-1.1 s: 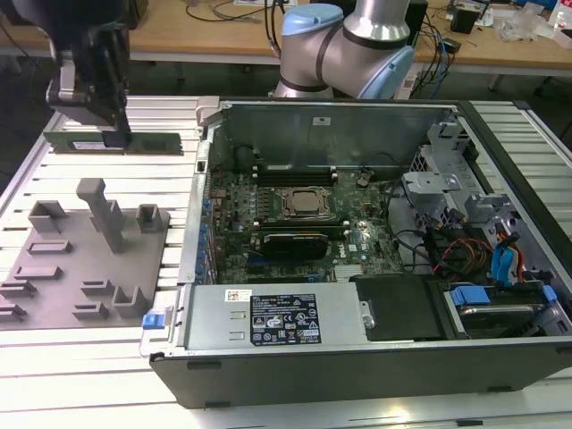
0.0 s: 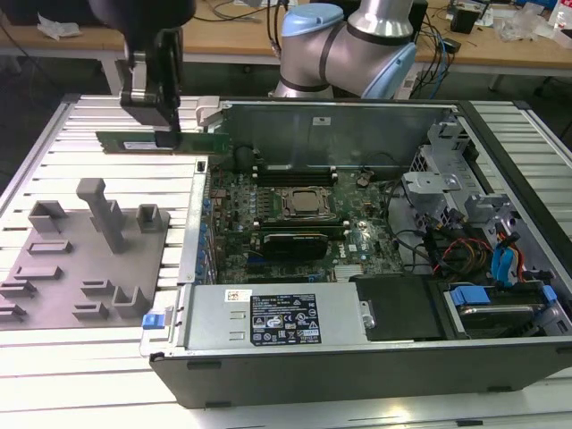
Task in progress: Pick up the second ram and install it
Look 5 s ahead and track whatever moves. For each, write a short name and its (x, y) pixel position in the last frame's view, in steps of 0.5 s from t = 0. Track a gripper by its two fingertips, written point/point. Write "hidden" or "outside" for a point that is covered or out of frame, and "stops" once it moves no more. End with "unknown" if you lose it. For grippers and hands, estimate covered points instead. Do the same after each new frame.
green RAM stick: (164, 143) (182, 143) (200, 143) (218, 142) (236, 142) (252, 142) (267, 143) (282, 144) (297, 144) (312, 146) (327, 150)
black robot gripper: (166, 147)/(169, 141) (185, 146)/(187, 141) (203, 146)/(205, 141) (222, 146)/(223, 141) (240, 146)/(241, 140) (257, 146)/(258, 141) (272, 147)/(273, 141) (288, 147)/(288, 142) (303, 148)/(303, 143) (319, 149)/(318, 144) (334, 153)/(333, 148)

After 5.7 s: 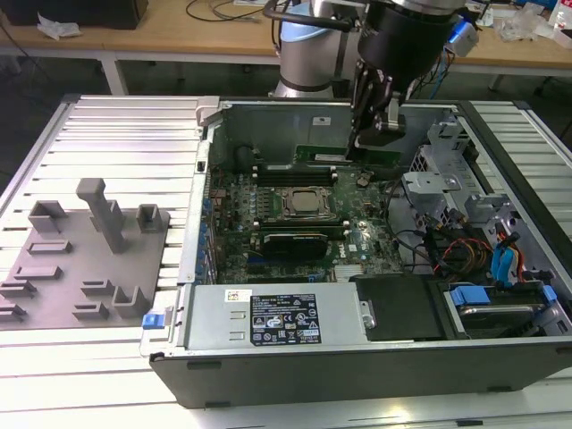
green RAM stick: (348, 156) (360, 160) (363, 162) (357, 164) (352, 168) (350, 169) (350, 169) (347, 173) (343, 176) (340, 180) (337, 184)
black robot gripper: (354, 159)/(353, 154) (366, 163)/(366, 157) (369, 165)/(368, 160) (364, 167)/(363, 162) (357, 170)/(357, 165) (355, 172)/(354, 166) (355, 172)/(354, 166) (352, 175)/(351, 170) (348, 179)/(347, 174) (345, 183)/(344, 177) (342, 186)/(341, 181)

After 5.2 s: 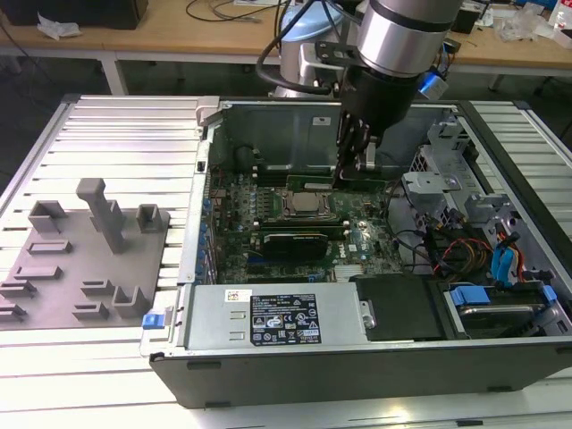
green RAM stick: (335, 185) (334, 188) (333, 191) (332, 193) (331, 195) (330, 196) (329, 195) (328, 195) (324, 198) (319, 201) (314, 204)
black robot gripper: (341, 188)/(340, 182) (340, 191)/(339, 185) (339, 193)/(338, 188) (338, 196)/(337, 191) (336, 198)/(336, 192) (335, 198)/(335, 193) (335, 198)/(334, 193) (334, 198)/(333, 192) (329, 200)/(328, 195) (323, 204)/(323, 198) (318, 207)/(318, 202)

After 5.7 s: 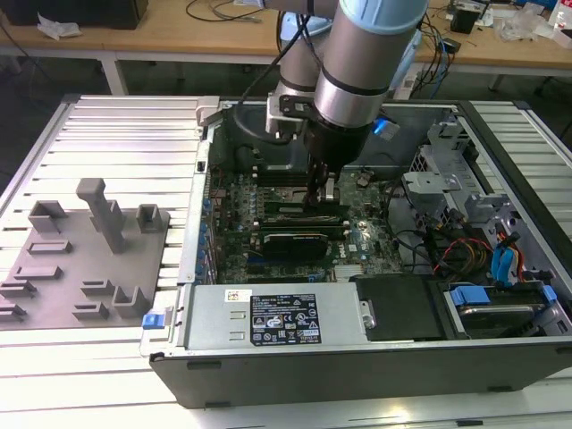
green RAM stick: (307, 209) (306, 213) (305, 216) (304, 218) stops
black robot gripper: (310, 212)/(310, 206) (309, 216)/(309, 210) (308, 219)/(308, 213) (308, 220)/(308, 215) (307, 221)/(307, 216) (307, 222)/(307, 216) (307, 222)/(307, 217) (307, 223)/(307, 218) (307, 224)/(307, 219) (308, 221)/(308, 215) (308, 214)/(308, 206)

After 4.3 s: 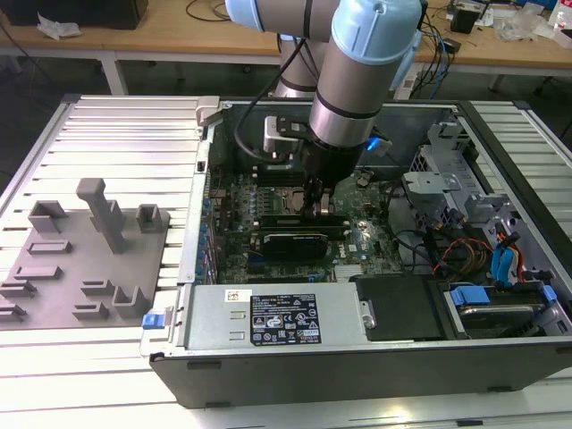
black robot gripper: (307, 224)/(307, 219) (308, 217)/(308, 210) (308, 212)/(308, 206) (308, 210)/(308, 206) (317, 212)/(317, 207) (326, 213)/(326, 209) (333, 216)/(333, 212) (333, 219)/(333, 215) (315, 214)/(315, 210) (294, 218)/(294, 214) (291, 211)/(291, 207)

